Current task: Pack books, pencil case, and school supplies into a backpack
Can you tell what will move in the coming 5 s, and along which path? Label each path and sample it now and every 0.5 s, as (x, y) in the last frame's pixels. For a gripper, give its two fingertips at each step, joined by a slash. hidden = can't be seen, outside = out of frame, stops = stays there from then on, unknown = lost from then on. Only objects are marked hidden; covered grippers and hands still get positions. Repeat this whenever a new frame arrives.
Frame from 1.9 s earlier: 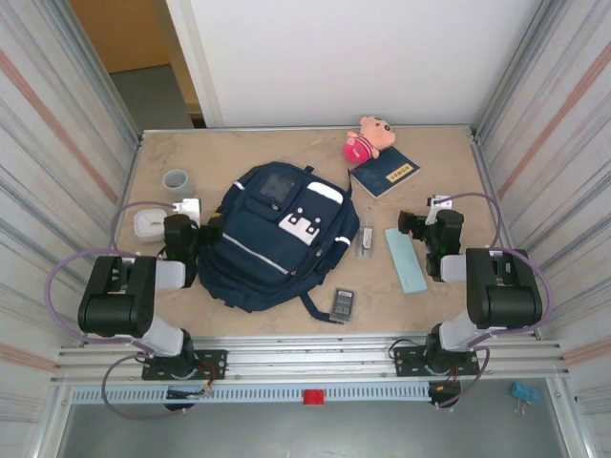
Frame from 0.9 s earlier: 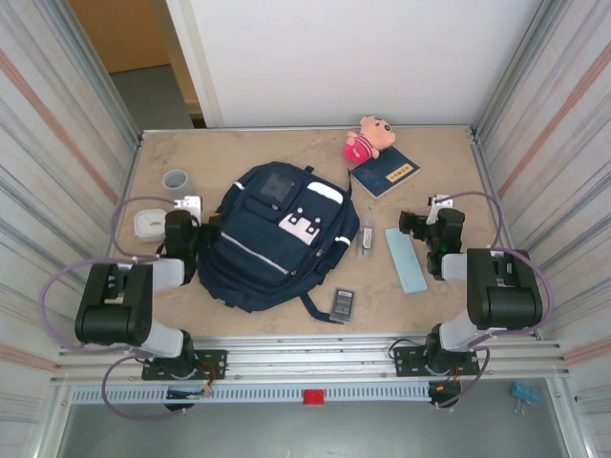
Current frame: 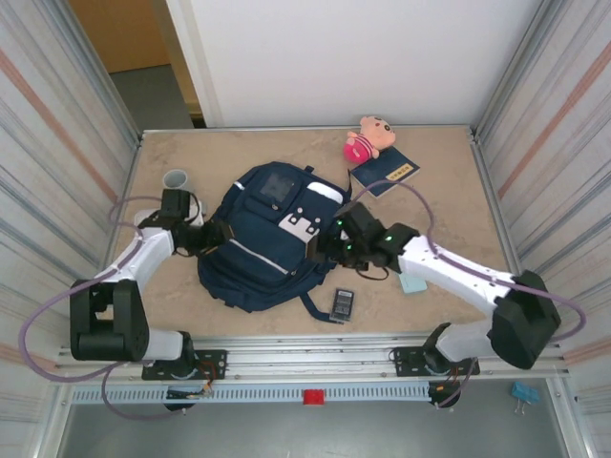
navy blue backpack: (277, 236) (272, 234) (269, 232) (268, 232) (268, 232) (268, 232) (266, 227) (266, 228) stops
small gray calculator: (343, 304) (344, 304) (344, 301) (344, 300) (344, 300) (344, 300) (343, 294) (342, 288) stops
robot's left gripper: (217, 242)/(230, 235) (231, 256)/(242, 249) (225, 232)/(244, 231) (269, 240)/(280, 261) (280, 239)/(284, 265) (285, 244)/(286, 272) (283, 242)/(286, 264) (283, 244)/(283, 245) (266, 226)/(266, 227) (262, 225)/(262, 225) (259, 224)/(259, 225)
robot's right gripper: (312, 251)/(342, 257) (294, 241)/(320, 252) (310, 215)/(335, 224) (330, 229)/(355, 236) (335, 233)/(362, 240) (336, 234)/(362, 240) (336, 233)/(363, 239) (342, 233)/(370, 235) (330, 249)/(353, 236) (324, 248)/(339, 235) (324, 234)/(325, 232)

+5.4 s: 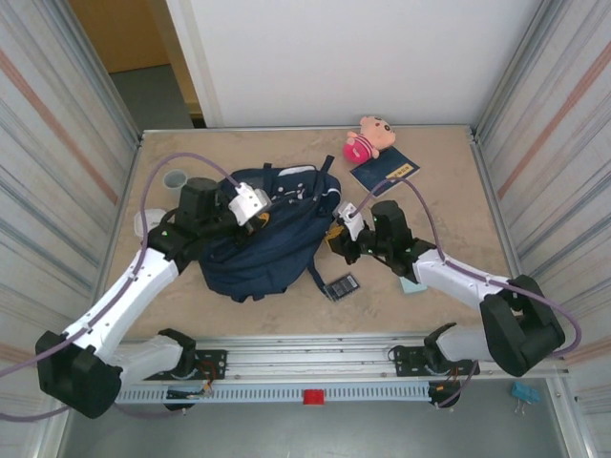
navy blue backpack: (267, 231) (270, 224) (272, 222) (272, 225) (270, 228) (267, 226) (264, 225) (264, 224) (270, 222) (279, 220) (287, 218)
robot's left gripper: (266, 212)/(266, 212) (283, 205)/(283, 205) (282, 208)/(283, 208) (284, 214)/(284, 215) (267, 212)/(281, 222) (267, 263)/(285, 262) (271, 260)/(285, 257) (278, 258)/(279, 258) (259, 261)/(259, 261) (279, 257)/(279, 257) (268, 255)/(268, 255)
robot's right gripper: (325, 237)/(326, 236) (303, 258)/(304, 257) (318, 235)/(336, 237) (306, 224)/(317, 241) (299, 230)/(300, 230) (289, 223)/(289, 224) (283, 225)/(283, 226) (283, 227)/(283, 228) (314, 207)/(314, 208) (291, 221)/(298, 236) (313, 215)/(314, 216)

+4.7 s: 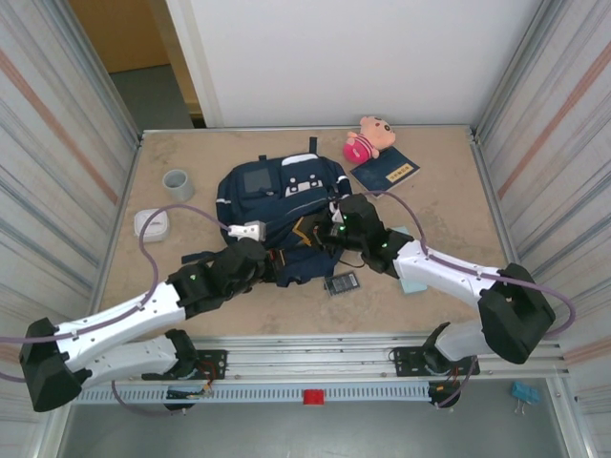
navy blue backpack: (283, 219) (291, 217) (289, 218) (287, 222) (285, 226) (286, 230) (272, 224) (267, 221) stops
robot's left gripper: (281, 255)/(281, 255) (268, 255)/(268, 255) (276, 255)/(277, 255) (235, 237)/(236, 237) (213, 224)/(222, 221) (186, 218)/(203, 208) (183, 220)/(200, 209) (214, 221)/(230, 213) (255, 239)/(271, 234) (222, 237)/(239, 230) (218, 227)/(236, 220)
robot's right gripper: (295, 226)/(297, 228) (311, 209)/(317, 220) (295, 229)/(295, 230) (303, 190)/(304, 191) (298, 188)/(299, 189) (273, 188)/(274, 189) (247, 203)/(248, 204) (258, 229)/(272, 240) (324, 217)/(339, 227) (364, 176)/(380, 184) (358, 179)/(373, 184)

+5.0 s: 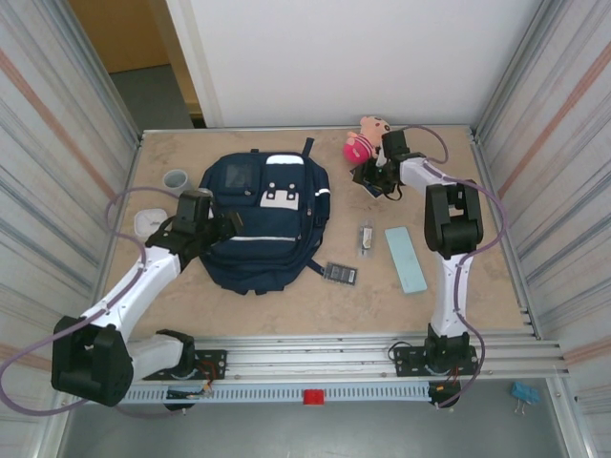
blue book with yellow label: (385, 172) (379, 188) (379, 196) (380, 197) (382, 196) (382, 195) (381, 191) (376, 173) (378, 147) (372, 154) (358, 169)
robot's left gripper: (218, 227)/(236, 220) (222, 221)/(240, 215) (280, 194)/(297, 194) (339, 199)/(352, 201) (346, 205)/(359, 206) (353, 202)/(364, 202) (361, 199)/(363, 199) (357, 180)/(359, 181) (343, 176)/(345, 178) (341, 179)/(342, 180) (325, 180)/(333, 189)
robot's right gripper: (358, 179)/(372, 184) (361, 197)/(375, 203) (392, 199)/(406, 209) (393, 212)/(404, 220) (389, 214)/(396, 219) (388, 214)/(392, 216) (387, 212)/(390, 215) (402, 181)/(413, 189) (395, 181)/(409, 184) (380, 179)/(384, 177) (378, 186)/(379, 186)

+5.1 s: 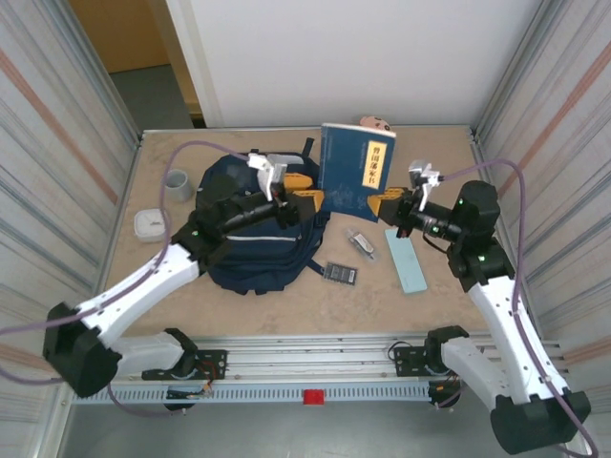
blue book with yellow label: (355, 172) (325, 216) (308, 248) (312, 235) (315, 213) (337, 202) (357, 194) (360, 201) (363, 207) (373, 209) (374, 219)
robot's left gripper: (311, 180)/(322, 193) (276, 212)/(289, 244) (290, 233)/(293, 249) (286, 234)/(287, 237) (287, 212)/(287, 215) (292, 214)/(292, 220) (250, 220)/(264, 244) (257, 224)/(264, 251) (267, 227)/(271, 256) (272, 231)/(273, 236) (277, 200)/(278, 201)
robot's right gripper: (372, 194)/(373, 193) (350, 237)/(351, 235) (339, 251)/(340, 249) (357, 231)/(369, 211) (349, 238)/(353, 218) (340, 219)/(340, 216) (371, 204)/(373, 203) (375, 215)/(376, 213) (375, 216)/(377, 215) (378, 218)/(379, 217) (393, 218)/(395, 219)

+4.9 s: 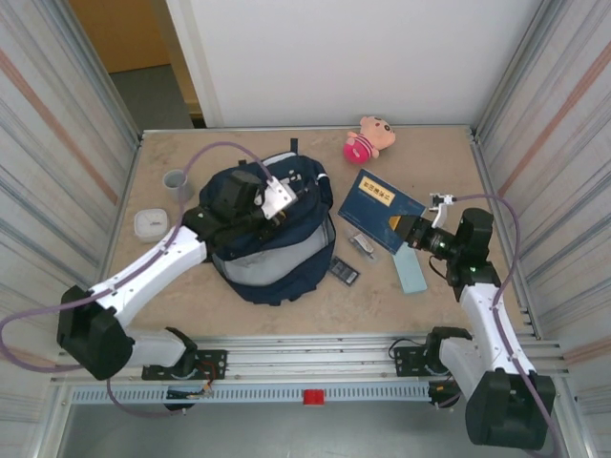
navy blue backpack: (269, 227) (258, 224) (257, 226) (257, 226) (257, 225) (257, 225) (257, 226) (258, 231) (261, 235) (265, 230) (265, 222)
blue book with yellow label: (381, 211) (349, 249) (309, 247) (294, 232) hidden hidden hidden hidden hidden hidden hidden
robot's left gripper: (280, 210)/(281, 211) (268, 181)/(268, 181) (269, 182)/(270, 182) (266, 179)/(267, 179) (269, 177)/(270, 177) (266, 176)/(267, 176) (269, 189)/(269, 189) (286, 233)/(302, 247) (221, 204)/(243, 203) (210, 226)/(230, 219) (206, 229)/(225, 224)
robot's right gripper: (392, 218)/(393, 218) (360, 251)/(362, 253) (318, 248)/(319, 250) (282, 220)/(283, 222) (266, 206)/(268, 209) (269, 215)/(280, 230) (298, 222)/(313, 233) (318, 246)/(338, 235) (288, 299)/(289, 270) (278, 287)/(278, 286) (297, 209)/(297, 207)

